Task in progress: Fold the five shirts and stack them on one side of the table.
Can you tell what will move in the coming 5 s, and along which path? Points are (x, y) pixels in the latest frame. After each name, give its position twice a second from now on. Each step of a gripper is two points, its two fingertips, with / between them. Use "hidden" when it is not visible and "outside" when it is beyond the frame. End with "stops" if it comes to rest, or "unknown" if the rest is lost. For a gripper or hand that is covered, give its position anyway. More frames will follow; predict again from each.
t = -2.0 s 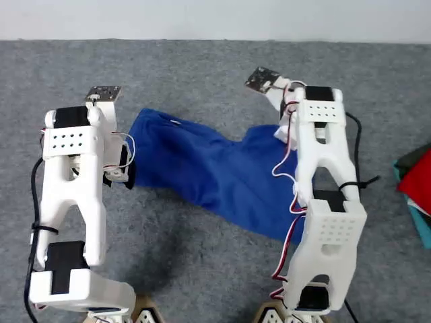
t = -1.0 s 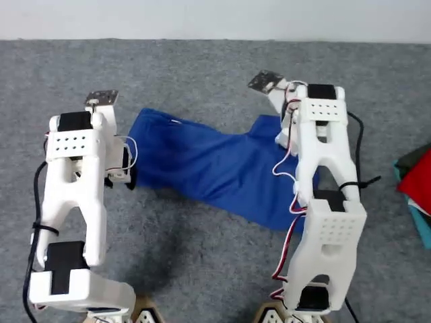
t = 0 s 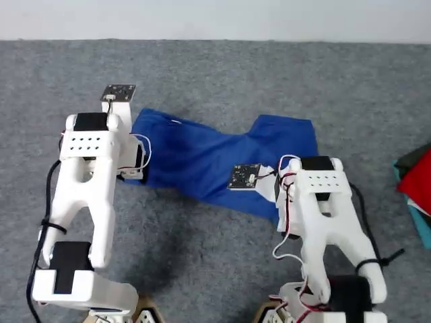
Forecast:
blue shirt: (230, 166) (230, 166) (231, 167) (232, 169) (231, 170) (228, 172) stops
left gripper: (143, 182)/(124, 180) (144, 184)/(125, 182) (144, 178)/(130, 176) (143, 172)/(135, 171) (138, 172)/(132, 171) (127, 179)/(121, 178) (114, 191)/(108, 190) (112, 195)/(105, 192) (112, 199)/(106, 196) stops
right gripper: (286, 225)/(290, 207) (284, 223)/(288, 207) (286, 226)/(289, 214) (288, 228)/(291, 221) (288, 231)/(291, 224) (293, 240)/(296, 232) (304, 239)/(309, 225) (302, 178)/(313, 164) (286, 151)/(300, 139) (282, 145)/(293, 135) (280, 142)/(289, 134)

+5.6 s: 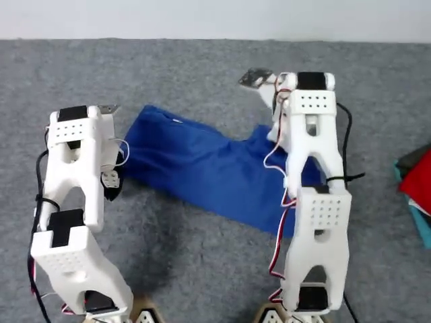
blue shirt: (226, 170) (221, 173) (216, 176) (214, 179) (223, 183) (231, 187) (238, 192) (245, 197) (249, 201) stops
left gripper: (112, 200)/(106, 196) (119, 181)/(106, 180) (125, 163)/(107, 163) (135, 149)/(114, 150) (162, 152)/(146, 152) (188, 156)/(179, 154) (235, 180)/(230, 177) (291, 218)/(286, 212) (285, 210)/(274, 198) (223, 158)/(205, 151) (201, 175)/(179, 167)
right gripper: (279, 137)/(284, 133) (274, 154)/(282, 147) (269, 170)/(279, 160) (270, 188)/(282, 175) (292, 210)/(304, 198) (315, 233)/(326, 221) (334, 250)/(346, 238) (346, 257)/(359, 245) (349, 261)/(362, 249) stops

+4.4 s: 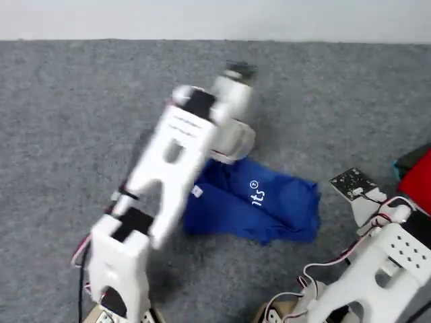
blue shirt: (249, 201) (249, 201) (249, 201) (249, 201) (251, 200) (259, 200) (261, 202) (259, 201) stops
left gripper: (228, 155)/(211, 148) (205, 172)/(184, 164) (192, 193)/(169, 184) (192, 212)/(173, 204) (196, 199)/(187, 196) (237, 181)/(233, 178) (276, 176)/(265, 168) (248, 153)/(232, 145) (210, 152)/(192, 147) (180, 170)/(160, 166) (162, 181)/(141, 177)
right gripper: (348, 261)/(361, 249) (348, 261)/(361, 249) (348, 261)/(361, 249) (348, 261)/(361, 249) (348, 261)/(361, 249) (348, 261)/(361, 249) (345, 264)/(358, 252) (313, 241)/(328, 231) (297, 211)/(312, 202) (302, 188)/(319, 182) (299, 184)/(317, 180)

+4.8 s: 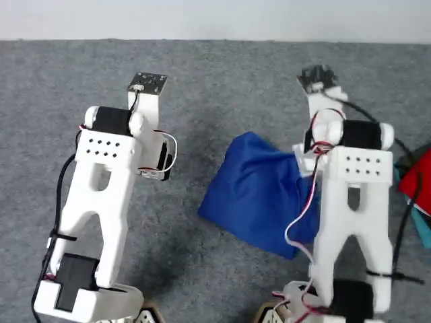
blue shirt: (259, 199) (259, 199) (259, 194) (257, 185) (302, 159) (402, 122) (428, 152) stops
left gripper: (162, 180)/(141, 177) (162, 181)/(141, 178) (163, 183)/(141, 179) (163, 190)/(142, 185) (160, 194)/(140, 189) (153, 194)/(133, 190) (145, 198)/(126, 195) (145, 198)/(126, 195) (145, 196)/(126, 192) (132, 203)/(118, 201) (120, 211)/(110, 209)
right gripper: (306, 174)/(323, 170) (289, 199)/(309, 195) (284, 199)/(298, 198) (283, 186)/(290, 185) (327, 160)/(334, 160) (419, 128)/(426, 130) outside outside outside outside (302, 256)/(311, 254)

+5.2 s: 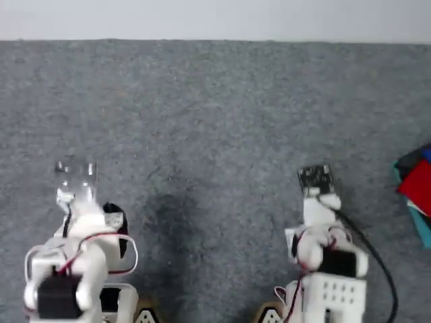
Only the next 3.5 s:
left gripper: (115, 214)/(106, 212) (122, 219)/(114, 217) (128, 224)/(122, 222) (133, 227)/(127, 225) stops
right gripper: (302, 256)/(311, 254) (300, 260)/(308, 257) (298, 264)/(304, 261) stops

